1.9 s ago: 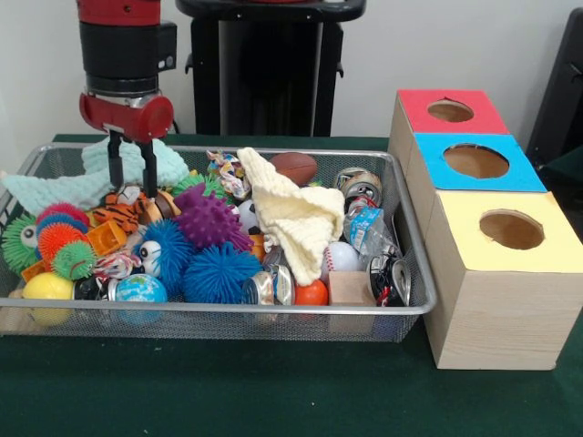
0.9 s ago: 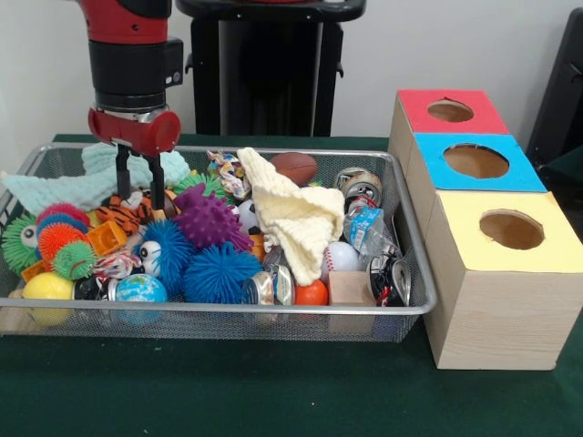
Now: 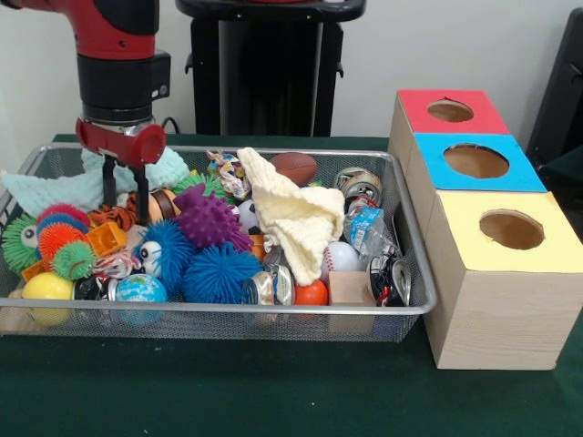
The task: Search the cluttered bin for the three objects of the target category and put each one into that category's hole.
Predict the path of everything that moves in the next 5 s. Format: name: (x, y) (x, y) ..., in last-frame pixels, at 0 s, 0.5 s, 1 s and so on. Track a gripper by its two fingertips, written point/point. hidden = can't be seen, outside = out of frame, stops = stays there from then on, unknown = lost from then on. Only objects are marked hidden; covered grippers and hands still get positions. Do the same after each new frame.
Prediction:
orange striped tiger plush: (117, 212) (110, 209) (111, 210) (110, 202) (141, 140) (188, 92) (281, 97) (328, 98) (376, 88) (433, 71) (439, 70)
gripper: (134, 214)/(110, 205) (123, 224)/(100, 214) (115, 228)/(99, 221) (103, 216)/(102, 216) (122, 155)/(121, 154) (178, 104)/(176, 103) (271, 106)/(269, 106) (327, 109)/(325, 109) (368, 98)/(366, 98) (430, 79)/(429, 79) (436, 78)/(435, 78)

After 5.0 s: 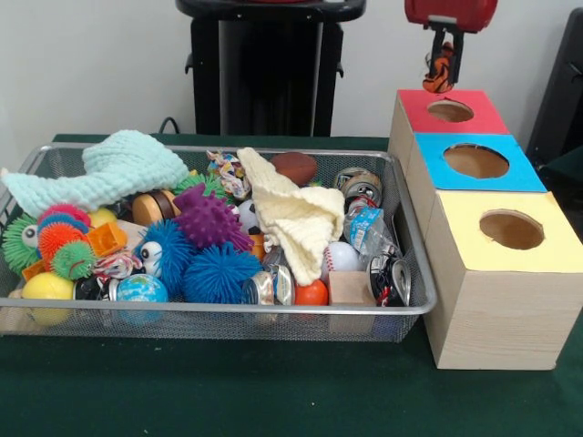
orange striped tiger plush: (439, 70) (419, 96) (412, 115) (414, 115) (418, 111) (438, 74) (430, 70) (407, 108) (414, 117) (426, 115) (455, 93)
gripper: (435, 79)/(433, 79) (411, 107)/(410, 107) (410, 123)/(409, 122) (411, 122)/(410, 121) (416, 117)/(414, 117) (434, 77)/(433, 77) (425, 78)/(423, 77) (404, 115)/(403, 115) (412, 123)/(411, 122) (426, 120)/(425, 119) (453, 97)/(452, 97)

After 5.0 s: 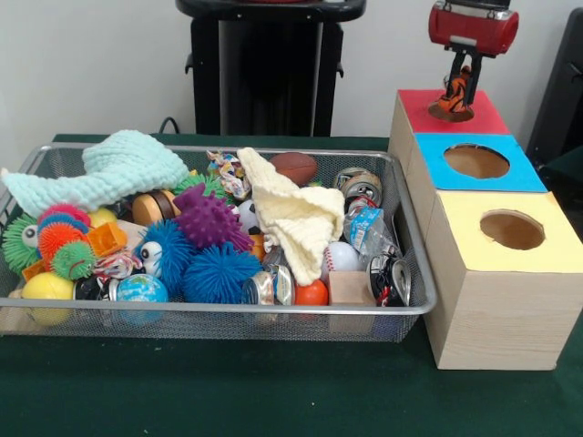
orange striped tiger plush: (455, 93) (448, 96) (441, 108) (441, 108) (441, 106) (442, 105) (445, 106) (444, 115) hidden hidden hidden
gripper: (453, 97)/(452, 97) (446, 100)/(445, 99) (437, 116)/(436, 116) (437, 116)/(436, 116) (437, 112)/(436, 112) (437, 108)/(436, 108) (441, 109)/(440, 108) (438, 123)/(437, 123) (432, 140)/(431, 139) (447, 145)/(427, 140) (450, 135)/(431, 130)

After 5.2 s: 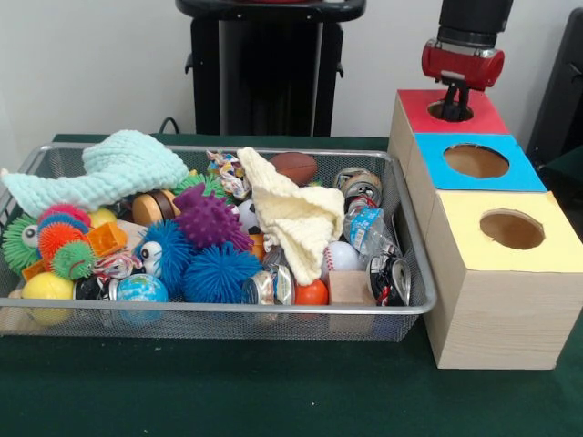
gripper: (444, 121)/(443, 121) (445, 84)/(445, 84) (430, 41)/(430, 41) (361, 51)/(361, 51) (316, 101)/(316, 101) (302, 122)/(302, 122) (278, 132)/(278, 132) (272, 146)/(272, 146) (283, 155)/(283, 155) (256, 144)/(256, 144) (184, 110)/(184, 110)

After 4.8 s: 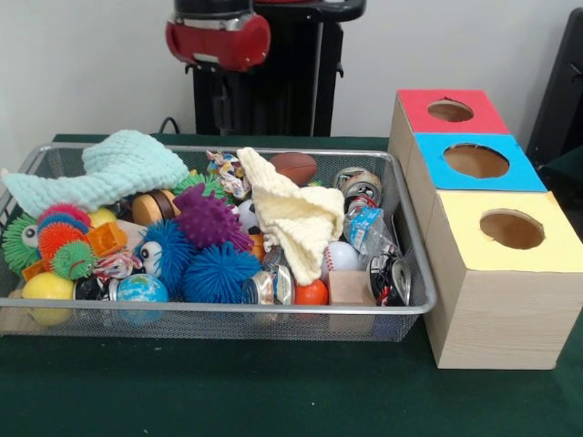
gripper: (223, 127)/(223, 127) (157, 102)/(157, 102) (162, 104)/(162, 104) (189, 125)/(167, 121) (173, 119)/(143, 116) (126, 123)/(99, 119) (165, 157)/(135, 153) (177, 169)/(148, 165) (151, 158)/(123, 153) (113, 143)/(83, 136) (124, 150)/(91, 142)

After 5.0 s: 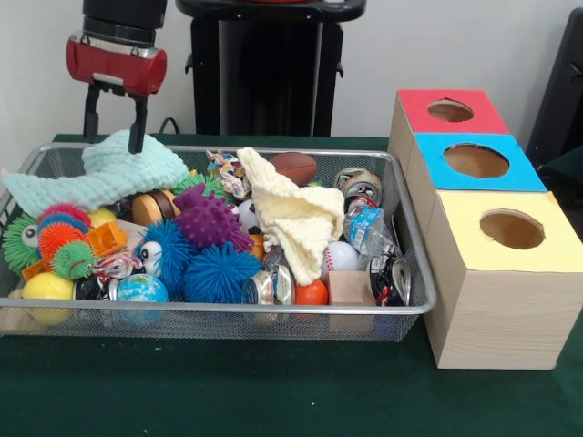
mint green knitted cloth: (102, 176) (102, 176) (101, 177) (96, 179) (92, 177) (104, 159) (143, 123) (190, 132) (221, 155) (237, 176) (249, 203)
gripper: (126, 152)/(93, 145) (119, 167)/(88, 159) (96, 183)/(67, 174) (90, 194)/(67, 186) (68, 183)/(68, 183) (82, 129)/(82, 129) (136, 94)/(136, 94) (195, 113)/(195, 113) (233, 146)/(233, 146) (268, 162)/(261, 161) (278, 164)/(248, 159)

